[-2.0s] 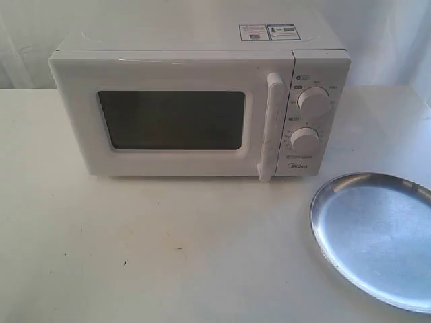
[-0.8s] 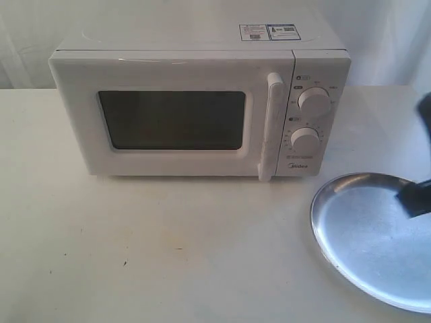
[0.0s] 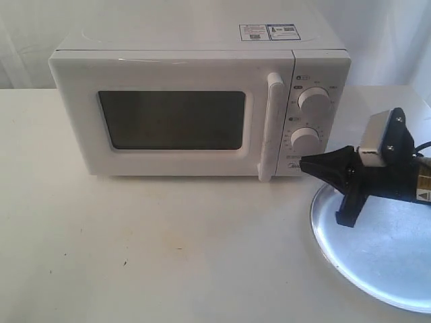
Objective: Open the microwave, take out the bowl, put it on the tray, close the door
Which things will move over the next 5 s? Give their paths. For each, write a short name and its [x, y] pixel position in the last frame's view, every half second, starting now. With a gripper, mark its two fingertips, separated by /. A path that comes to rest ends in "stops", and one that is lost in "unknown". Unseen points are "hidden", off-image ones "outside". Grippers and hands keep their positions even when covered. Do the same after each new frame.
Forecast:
white microwave door: [174, 116] [174, 116] [174, 116] [174, 116] [174, 116] [172, 125] [170, 134] [167, 139] [167, 139] [143, 161] [67, 188]
robot's right gripper: [304, 160]/[304, 160] [309, 154]/[309, 154] [271, 162]/[288, 134] [252, 149]/[270, 123] [254, 140]/[261, 131] [238, 184]/[239, 172] [243, 195]/[245, 173] [270, 204]/[270, 193] [290, 53]/[290, 53] [235, 135]/[235, 135] [179, 103]/[180, 103]

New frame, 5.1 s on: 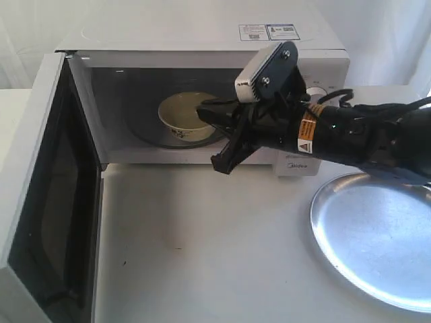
white microwave door: [51, 193] [36, 191] [35, 191] [35, 190] [35, 190] [35, 190] [35, 190] [35, 190] [117, 146] [174, 116] [174, 116]
cream bowl: [191, 116] [191, 116] [192, 107] [258, 148] [327, 190] [345, 189] [351, 203] stops
robot's right gripper: [194, 106]/[197, 104] [172, 138]/[197, 107] [170, 135]/[174, 129] [196, 155]/[197, 152] [296, 216]/[297, 213] [309, 202]/[316, 192] [202, 175]/[204, 173] outside outside outside [202, 1]/[202, 1]

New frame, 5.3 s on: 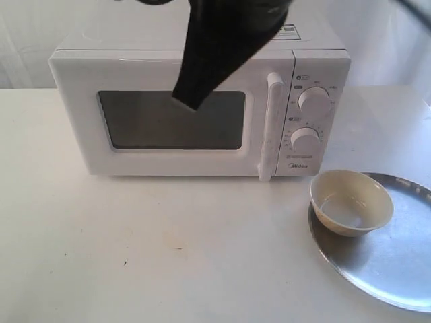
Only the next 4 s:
robot's right gripper: [228, 30]/[229, 30] outside outside outside outside outside outside outside outside

